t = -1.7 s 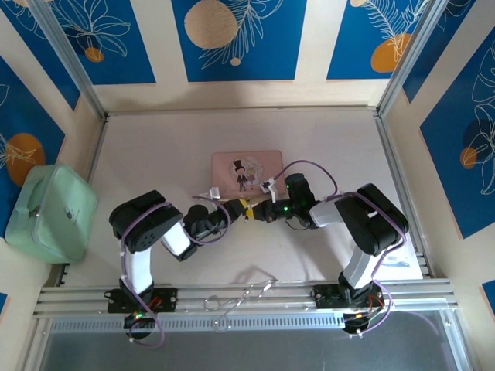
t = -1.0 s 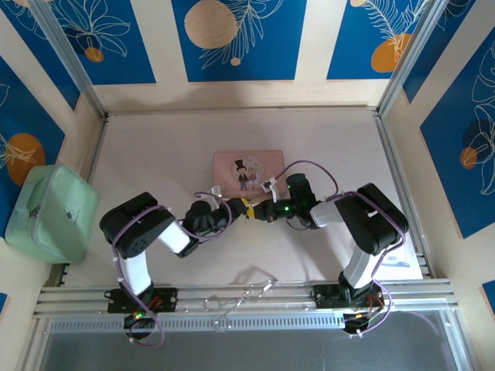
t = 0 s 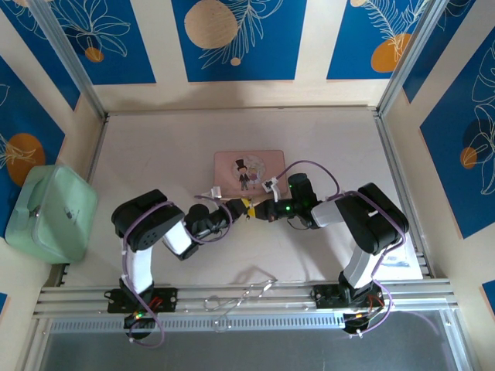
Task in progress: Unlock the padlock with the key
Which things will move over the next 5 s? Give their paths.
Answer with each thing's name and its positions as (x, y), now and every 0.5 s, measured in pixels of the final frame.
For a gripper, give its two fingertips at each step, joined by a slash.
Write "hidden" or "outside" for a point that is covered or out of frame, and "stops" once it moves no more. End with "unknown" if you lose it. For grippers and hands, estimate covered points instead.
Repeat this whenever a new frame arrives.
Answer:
small blue padlock: (250, 206) (250, 206) (256, 209) (259, 210) (258, 210) (258, 209) (258, 209) (258, 209) (257, 210) (255, 213) (255, 214)
small silver key with ring: (248, 215) (250, 215) (255, 217) (260, 217) hidden hidden hidden hidden hidden hidden hidden
robot's left gripper: (242, 203)/(245, 198) (243, 202)/(244, 201) (248, 203)/(249, 203) (250, 205)/(250, 205) (250, 205)/(251, 205) (250, 205)/(251, 205) (250, 204)/(250, 204) (247, 219)/(250, 211) (229, 201)/(243, 195) (209, 200)/(231, 199) (210, 200)/(231, 197)
robot's right gripper: (249, 213)/(249, 213) (249, 213)/(249, 213) (249, 218)/(253, 218) (266, 214)/(275, 219) (260, 213)/(266, 218) (257, 212)/(261, 216) (258, 211)/(259, 212) (259, 214)/(260, 214) (260, 213)/(261, 214) (258, 217)/(258, 217) (260, 217)/(261, 218)

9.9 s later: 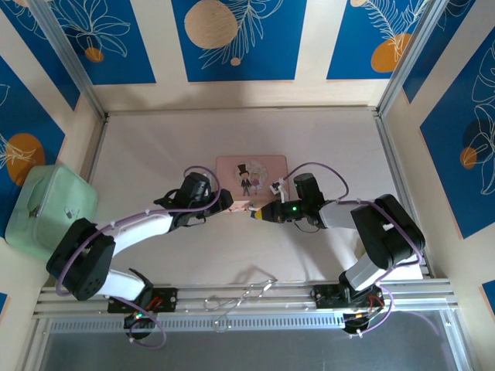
pink tin box: (252, 182) (251, 181) (248, 180) (244, 179) (242, 178) (241, 177) stops
small blue padlock: (253, 213) (253, 212) (252, 209) (250, 206) (248, 205) (247, 204) (247, 203) (244, 203) (243, 202) hidden hidden
robot's left gripper: (212, 200)/(226, 193) (211, 199)/(226, 193) (210, 199)/(225, 193) (208, 198)/(222, 192) (206, 198)/(220, 192) (205, 198)/(219, 193) (204, 199)/(218, 194) (201, 202)/(215, 196) stops
robot's right gripper: (257, 216)/(257, 216) (258, 216)/(258, 216) (256, 212)/(256, 212) (254, 208)/(254, 208) (251, 207)/(251, 208) (249, 203)/(255, 205) (250, 205)/(260, 209) (246, 212)/(259, 215) (246, 217)/(257, 218) (237, 206)/(250, 206) (237, 201)/(250, 202)

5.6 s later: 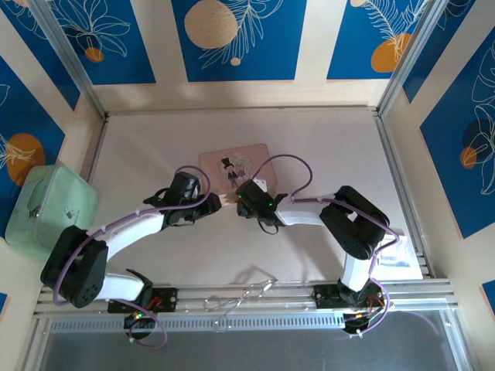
pink tin box: (238, 175) (238, 175) (238, 175) (238, 175) (238, 175) (237, 174) (233, 171) (230, 168) stops
robot's left gripper: (201, 204)/(214, 198) (201, 204)/(214, 198) (201, 205)/(214, 199) (200, 206)/(213, 200) (200, 205)/(213, 200) (200, 205)/(213, 200) (200, 206)/(213, 201) (189, 203)/(204, 197) (187, 200)/(201, 194) (176, 206)/(189, 198) (171, 212)/(184, 204)
robot's right gripper: (242, 206)/(253, 206) (241, 206)/(253, 205) (239, 200)/(252, 200) (239, 201)/(252, 200) (239, 202)/(252, 202) (241, 203)/(252, 202) (227, 202)/(231, 200) (228, 215)/(229, 214) (235, 220)/(246, 215) (224, 206)/(237, 204) (223, 202)/(234, 202)

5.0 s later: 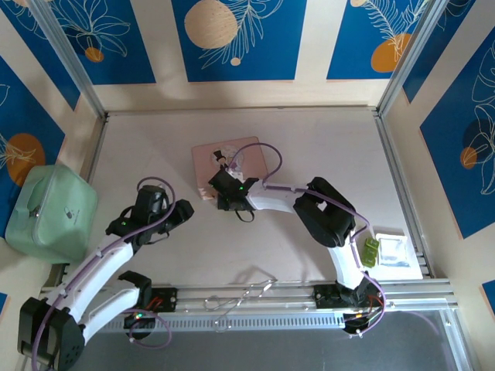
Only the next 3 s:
robot's left gripper: (171, 211)/(184, 204) (172, 211)/(185, 204) (157, 181)/(180, 173) (117, 196)/(145, 191) (126, 181)/(153, 175) (135, 176)/(162, 172) (141, 174)/(168, 173)
robot's right gripper: (223, 202)/(234, 202) (243, 220)/(253, 220) (262, 183)/(287, 179) (331, 196)/(359, 201) (329, 175)/(355, 180) (315, 171)/(339, 171) (315, 170)/(339, 170)

